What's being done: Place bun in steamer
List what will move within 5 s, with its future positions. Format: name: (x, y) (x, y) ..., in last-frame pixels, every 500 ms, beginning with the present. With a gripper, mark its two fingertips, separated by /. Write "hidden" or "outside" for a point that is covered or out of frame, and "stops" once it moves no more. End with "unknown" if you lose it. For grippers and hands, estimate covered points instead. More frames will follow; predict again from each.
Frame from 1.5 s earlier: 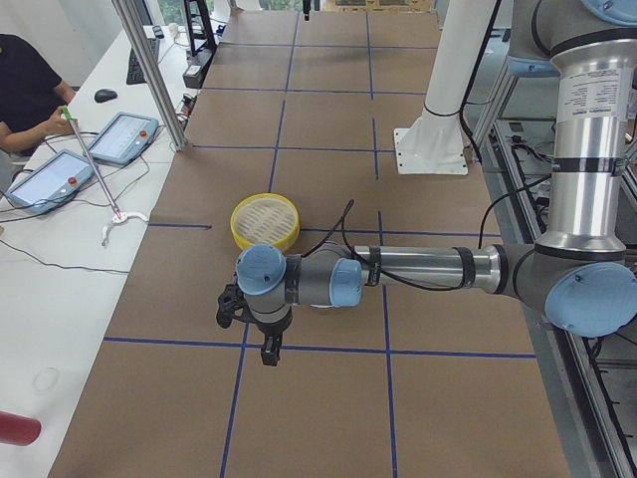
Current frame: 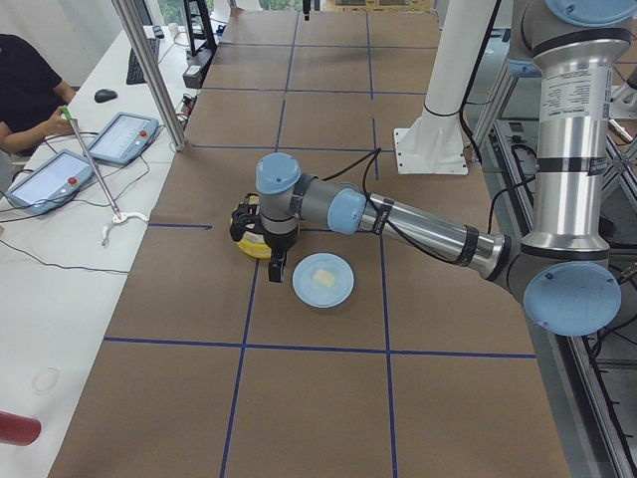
left gripper: (276, 281)/(278, 269) (290, 283)/(292, 271) (304, 285)/(306, 273) (318, 287)/(320, 275) (318, 290)/(319, 278) (319, 290)/(320, 278) (321, 287)/(321, 277) (322, 284)/(323, 276) (323, 282)/(323, 276) (323, 282)/(323, 276) (323, 274)/(323, 268)

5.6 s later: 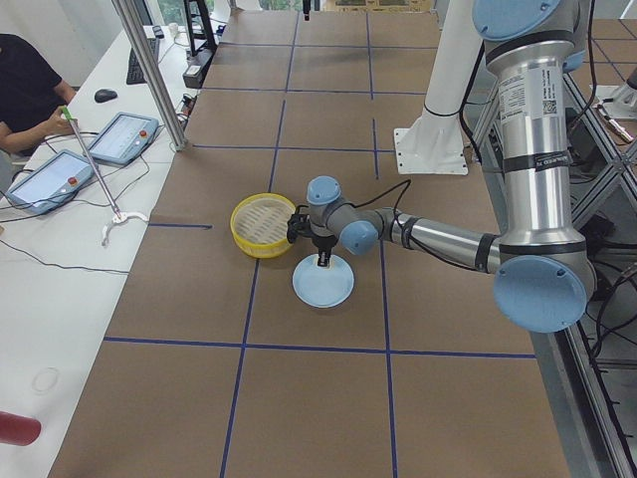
pale round bun: (323, 262) (304, 236) (285, 212) (271, 213) (268, 215) (271, 218) stops
left gripper: (323, 265)/(323, 259) (304, 239)/(304, 233) (285, 216)/(285, 210) (271, 217)/(270, 211) (268, 220)/(266, 213) (269, 223)/(267, 215) (264, 222)/(262, 213) (254, 217)/(254, 208) (250, 237)/(252, 228) (256, 297)/(258, 285) (263, 357)/(265, 343)

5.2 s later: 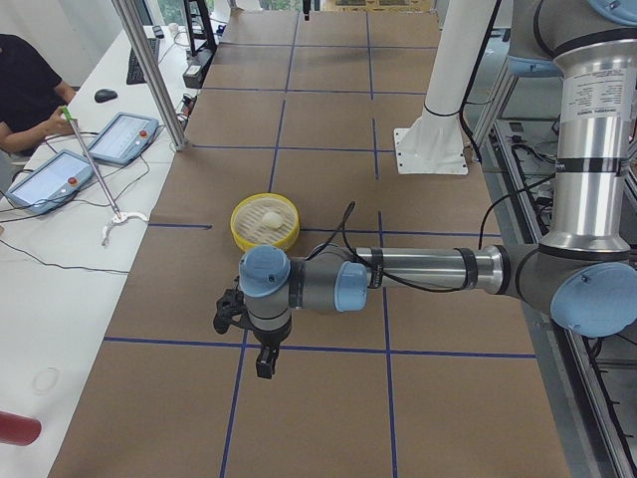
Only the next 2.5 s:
left gripper: (265, 376)/(268, 362) (267, 373)/(270, 359) (270, 369)/(272, 355) (273, 365)/(275, 352) stops

